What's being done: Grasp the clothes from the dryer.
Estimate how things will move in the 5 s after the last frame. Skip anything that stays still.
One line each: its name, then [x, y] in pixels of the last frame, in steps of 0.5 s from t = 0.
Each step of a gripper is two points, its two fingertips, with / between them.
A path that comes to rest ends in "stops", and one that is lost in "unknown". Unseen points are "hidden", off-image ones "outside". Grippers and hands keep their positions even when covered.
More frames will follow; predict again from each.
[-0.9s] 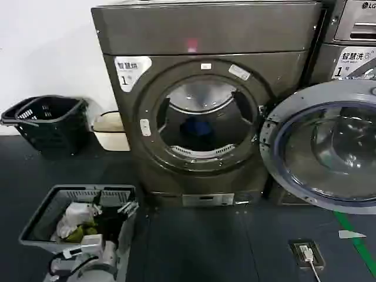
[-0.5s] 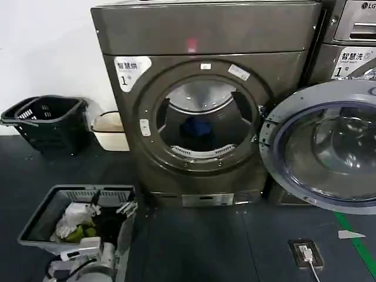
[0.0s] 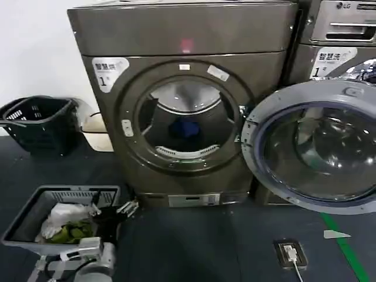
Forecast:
blue cloth: [184, 128] [175, 127] [168, 127] [160, 127] [157, 129] [157, 134] [157, 140] [157, 147] [156, 154] [154, 162] [153, 168]
black two-finger gripper: [100, 189]/[133, 188] [101, 189]/[134, 186] [102, 189]/[135, 186] [103, 189]/[135, 186] [102, 186]/[136, 183] [103, 184]/[136, 183] [104, 184]/[136, 183] [105, 183]/[137, 182] [105, 183]/[137, 182] [106, 183]/[137, 181] [110, 174]/[140, 174]

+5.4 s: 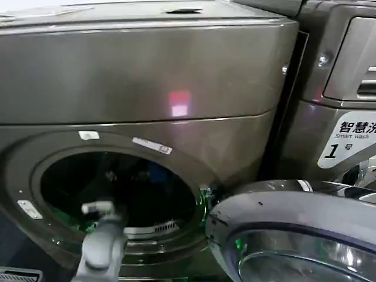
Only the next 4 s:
black two-finger gripper: [116, 162]/[143, 163] [129, 147]/[151, 148] [137, 155]/[157, 155] [143, 175]/[160, 174] [148, 180]/[157, 174] [148, 174]/[152, 172] [137, 159]/[140, 159] [132, 161]/[135, 161] [129, 167]/[132, 167]

